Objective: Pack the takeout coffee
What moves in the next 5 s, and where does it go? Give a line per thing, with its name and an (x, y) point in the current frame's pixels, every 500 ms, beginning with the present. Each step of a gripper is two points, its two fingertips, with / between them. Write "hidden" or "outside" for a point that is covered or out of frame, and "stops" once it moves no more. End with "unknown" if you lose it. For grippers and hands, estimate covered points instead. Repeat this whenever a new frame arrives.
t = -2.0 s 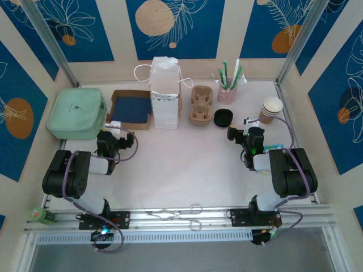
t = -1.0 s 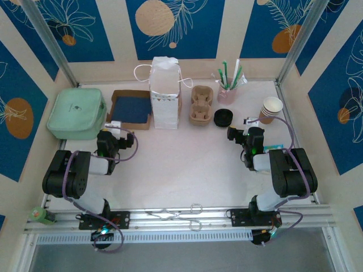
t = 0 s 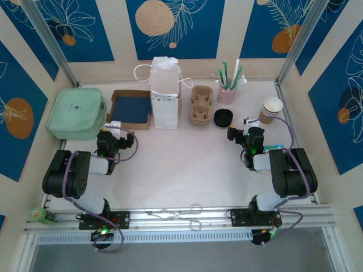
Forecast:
robot's left gripper: (110, 130)/(129, 131) (110, 130)/(129, 131) (110, 130)/(129, 131) (110, 130)/(129, 131) (110, 130)/(129, 131) (103, 124)/(124, 124) (100, 124)/(121, 122) (105, 130)/(125, 125) (106, 137)/(126, 132) (107, 141)/(126, 135) (116, 138)/(134, 133)
robot's right gripper: (234, 127)/(253, 129) (234, 127)/(253, 129) (234, 127)/(253, 129) (234, 127)/(253, 129) (234, 127)/(253, 129) (231, 127)/(250, 127) (240, 110)/(260, 115) (248, 110)/(268, 119) (244, 116)/(264, 126) (247, 122)/(266, 132) (266, 110)/(280, 123)

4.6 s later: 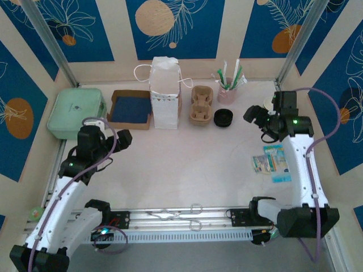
robot's left gripper: (108, 139)/(127, 133) (119, 140)/(137, 135) (125, 140)/(143, 136) stops
robot's right gripper: (250, 117)/(268, 128) (268, 109)/(280, 123) (270, 109)/(279, 121) (272, 112)/(280, 122) (274, 113)/(280, 121) (274, 109)/(280, 116) (276, 110)/(280, 114) (275, 112)/(279, 116) (276, 113)/(278, 115) (278, 109)/(279, 110) (279, 109)/(279, 109)

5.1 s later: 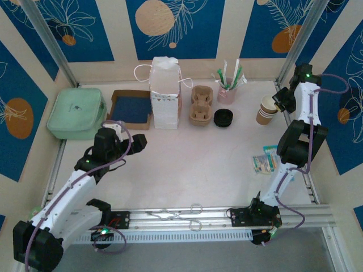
brown paper cup: (268, 105) (270, 97) (265, 93) (257, 92) (234, 108) (210, 125) (200, 136) (194, 146) (190, 152) stops
robot's left gripper: (127, 142)/(144, 138) (127, 142)/(144, 138) (125, 141)/(142, 137) (125, 141)/(142, 137) (128, 141)/(144, 137) (130, 140)/(146, 136) (133, 142)/(149, 137) (136, 142)/(152, 138) (139, 144)/(155, 140) stops
robot's right gripper: (279, 109)/(279, 109) (281, 101)/(281, 101) (279, 96)/(279, 96) (269, 95)/(269, 95) (246, 109)/(246, 109) (221, 123)/(222, 123) (209, 136)/(209, 136) (202, 144)/(203, 144) (201, 147)/(201, 147) (200, 149)/(202, 149) (199, 146)/(207, 146)

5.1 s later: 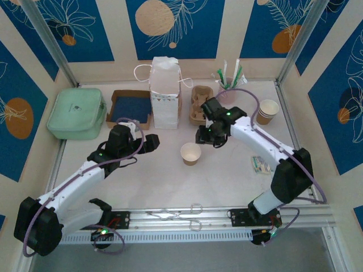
black cup lid: hidden (223, 116) (223, 116) (223, 116) (223, 116) (223, 116) (223, 116) (222, 116) (221, 116) (221, 112) (217, 111)
robot's right gripper: (201, 142)/(209, 142) (223, 126)/(230, 130) (233, 118)/(240, 123) (232, 115)/(238, 120) (231, 115)/(237, 119) (229, 116)/(234, 120) (229, 116)/(233, 119) (229, 116)/(233, 119) (229, 116)/(231, 118) (229, 116)/(230, 117) (231, 110)/(232, 111)

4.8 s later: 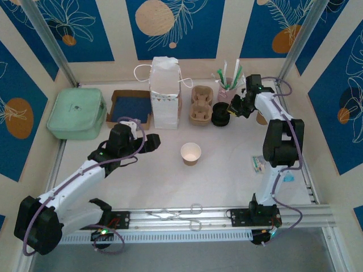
black cup lid: (222, 110) (210, 113) (199, 115) (190, 117) (185, 120) (181, 123) (177, 123) (173, 123) (168, 122) (162, 120) (166, 121)
robot's left gripper: (142, 141)/(158, 138) (144, 138)/(160, 136) (160, 134)/(171, 134) (169, 127)/(178, 127) (172, 128)/(177, 128) (173, 128)/(176, 128) (173, 128)/(175, 128) (171, 129)/(172, 129) (160, 123)/(162, 124) (149, 120)/(151, 121) (155, 118)/(157, 120)
robot's right gripper: (230, 112)/(232, 113) (230, 109)/(232, 110) (214, 113)/(215, 113) (197, 117)/(198, 117) (190, 122)/(192, 122) (190, 122)/(191, 122) (188, 123)/(191, 122) (185, 125)/(191, 123) (197, 116)/(204, 119) (190, 114)/(194, 123) (178, 112)/(181, 123)

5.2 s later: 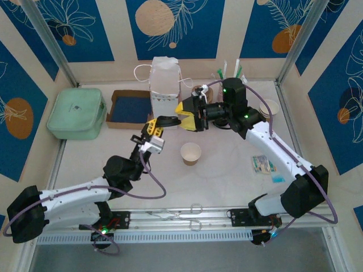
black cup lid: (168, 121) (170, 121) (172, 118) (181, 115) (190, 112) (196, 113) (199, 116) (198, 120) (196, 121) stops
robot's left gripper: (157, 120)/(159, 121) (158, 119)/(161, 120) (161, 118)/(163, 119) (162, 120)/(175, 127) (159, 119)/(176, 130) (154, 121)/(173, 134) (159, 124)/(177, 136) (174, 127)/(182, 129) (185, 125)/(185, 125) stops
robot's right gripper: (176, 111)/(179, 122) (174, 112)/(177, 122) (176, 114)/(177, 118) (178, 113)/(179, 116) (185, 110)/(185, 112) (196, 108)/(196, 109) (200, 111)/(200, 113) (200, 116)/(200, 118) (198, 117)/(197, 118) (196, 118)/(195, 119) (196, 119)/(195, 120)

